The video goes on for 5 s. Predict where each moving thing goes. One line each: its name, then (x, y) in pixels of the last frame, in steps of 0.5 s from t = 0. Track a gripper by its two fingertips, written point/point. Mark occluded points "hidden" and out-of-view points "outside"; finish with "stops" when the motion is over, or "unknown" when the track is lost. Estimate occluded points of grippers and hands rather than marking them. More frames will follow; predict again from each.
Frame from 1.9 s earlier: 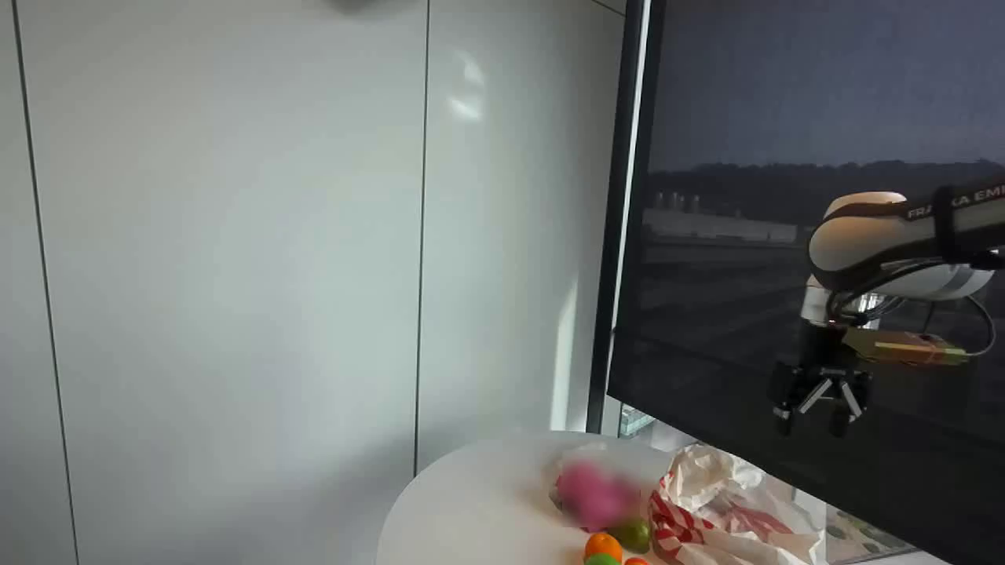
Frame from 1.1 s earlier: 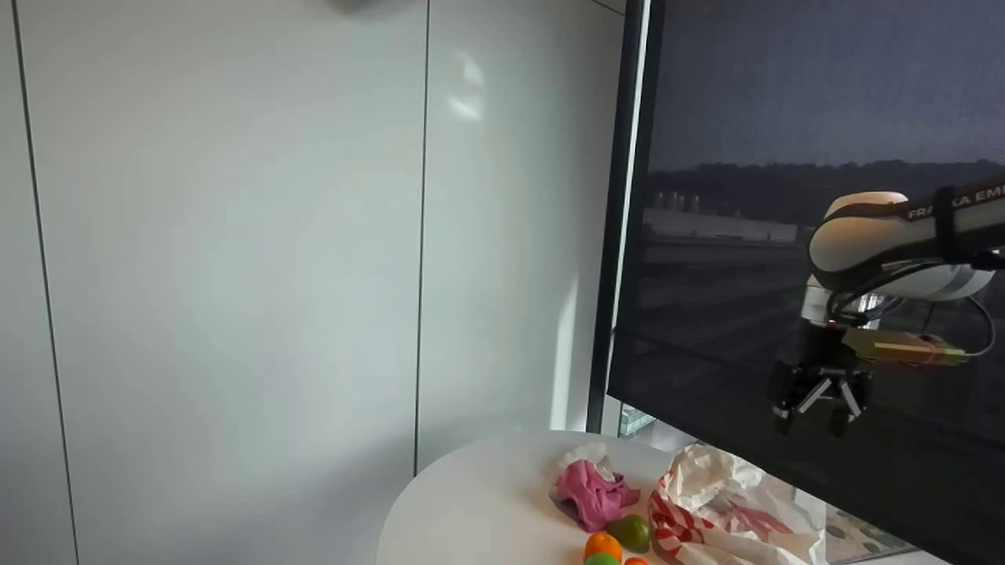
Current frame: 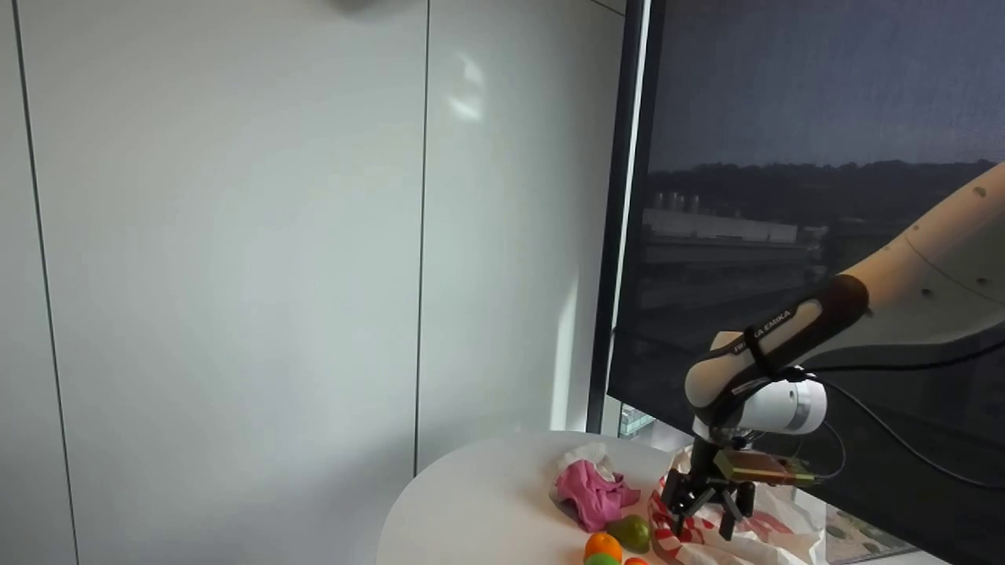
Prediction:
green apple: (601, 563) (601, 563) (601, 563) hidden hidden (624, 513) (723, 469) (770, 480) (773, 499) (767, 517) (763, 526)
gripper: (722, 536)/(677, 534) (666, 549)/(622, 545) outside outside outside (634, 512)/(601, 510) (739, 459)/(703, 452) (792, 487)/(753, 479) (791, 508)/(753, 497) (787, 520)/(743, 506) (731, 505)/(690, 493)

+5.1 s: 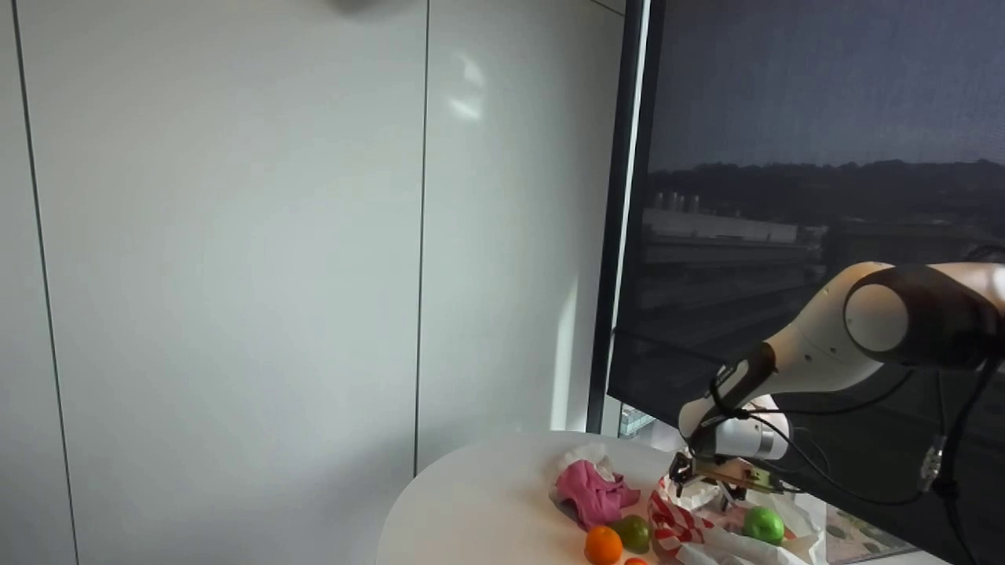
dark green lime: (630, 534) (630, 534) (630, 534) (630, 534) (630, 532) (631, 529) (631, 526) (639, 495) (697, 471) (744, 485) (741, 504)
gripper: (720, 507)/(680, 495) (666, 540)/(627, 538) (673, 532)/(642, 547) (663, 516)/(643, 541) (655, 519)/(639, 546) (648, 514)/(633, 541) (642, 519)/(630, 538) (635, 492)/(624, 510) (712, 454)/(697, 472) (764, 490)/(744, 505) (751, 501)/(730, 515)

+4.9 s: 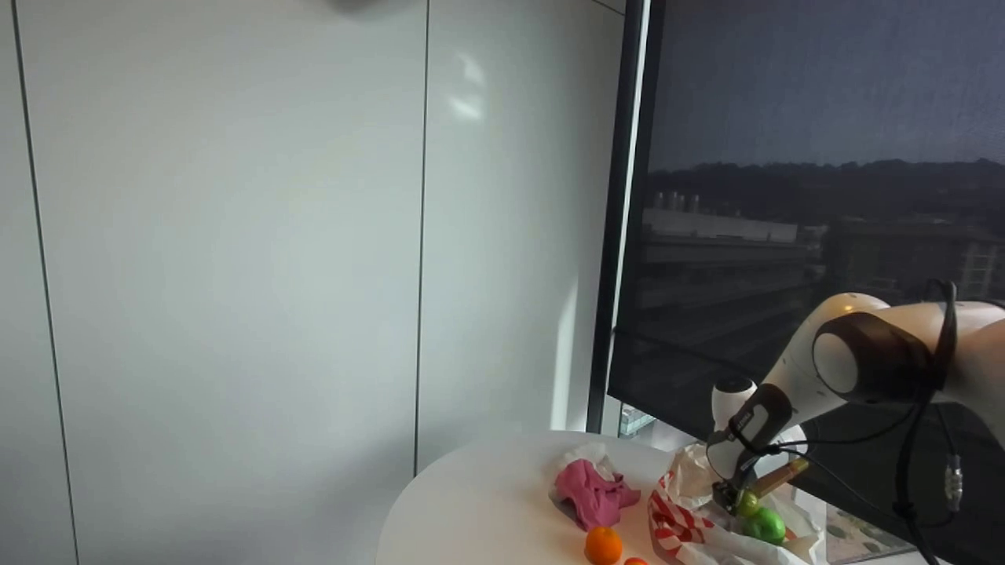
dark green lime: (743, 502) (736, 510) (729, 517) stops
orange: (603, 546) (603, 546) (603, 546) (602, 546) (601, 545) (596, 543) (583, 537) (583, 538) (581, 540) (587, 531) (644, 486)
gripper: (753, 500)/(733, 513) (752, 501)/(725, 517) (703, 479)/(673, 491) (646, 522)/(612, 532) (626, 556)/outside (614, 556)/outside (607, 552)/outside (608, 541)/(582, 562) (598, 534)/(573, 554) (594, 534)/(574, 550) (649, 480)/(626, 492)

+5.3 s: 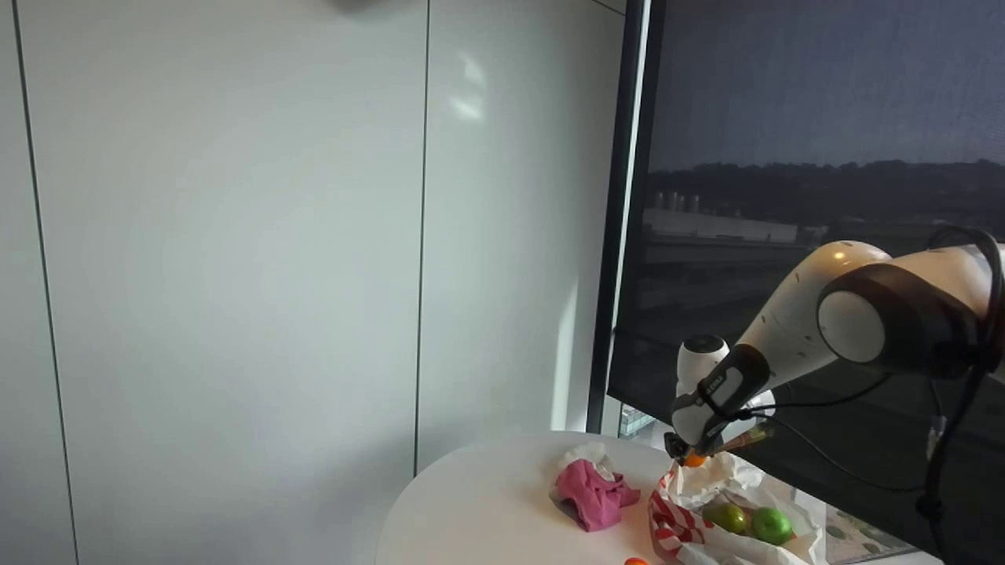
dark green lime: (729, 518) (729, 518) (728, 518) (724, 517) (712, 516) (700, 516) hidden hidden hidden hidden hidden
orange: (691, 450) (746, 481) (761, 496) (753, 504) (735, 514) (724, 520) stops
gripper: (705, 454)/(679, 463) (781, 483)/(750, 489) (776, 495)/(746, 500) (773, 504)/(741, 506) (751, 482)/(714, 485) (715, 506)/(676, 508) (687, 542)/(646, 541) (663, 560)/(621, 557) (649, 555)/(607, 552) outside/(611, 563) outside

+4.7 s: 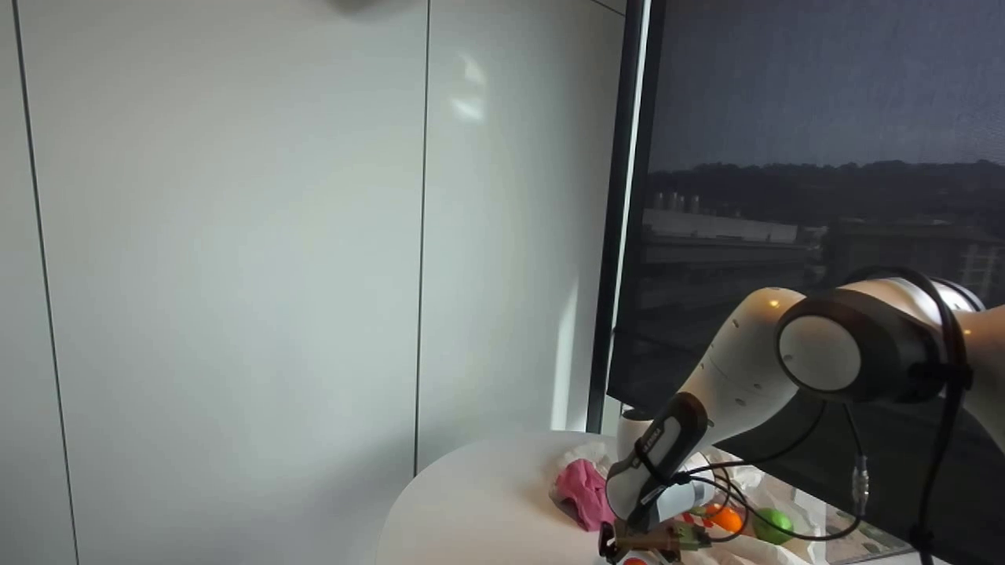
red and yellow peach: (636, 563) hidden (641, 530) (688, 469) (742, 480) (761, 517) (736, 518) stops
gripper: outside outside (647, 555)/(627, 554) (690, 461)/(671, 459) (759, 478)/(739, 476) (775, 513)/(750, 510) (772, 496)/(730, 492) (717, 504)/(674, 501) outside outside outside

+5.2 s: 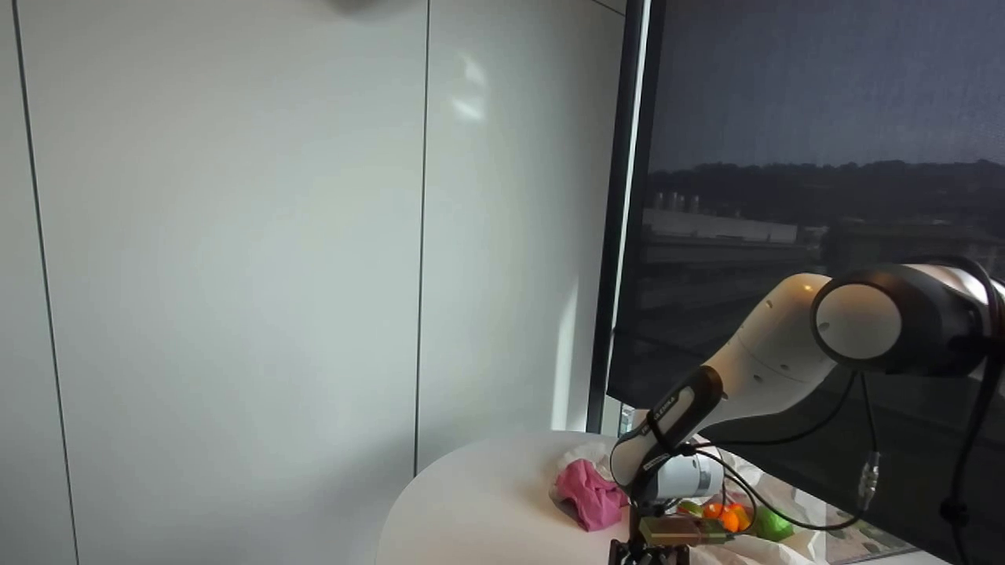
small yellow-green fruit: hidden hidden (661, 518) (715, 478) (737, 492) (745, 521) (748, 532) (748, 532) hidden hidden hidden
gripper: outside outside (662, 536)/(644, 537) (728, 468)/(710, 468) (748, 496)/(730, 495) (761, 509)/(735, 507) (737, 498)/(696, 495) (701, 532)/(657, 529) outside outside outside

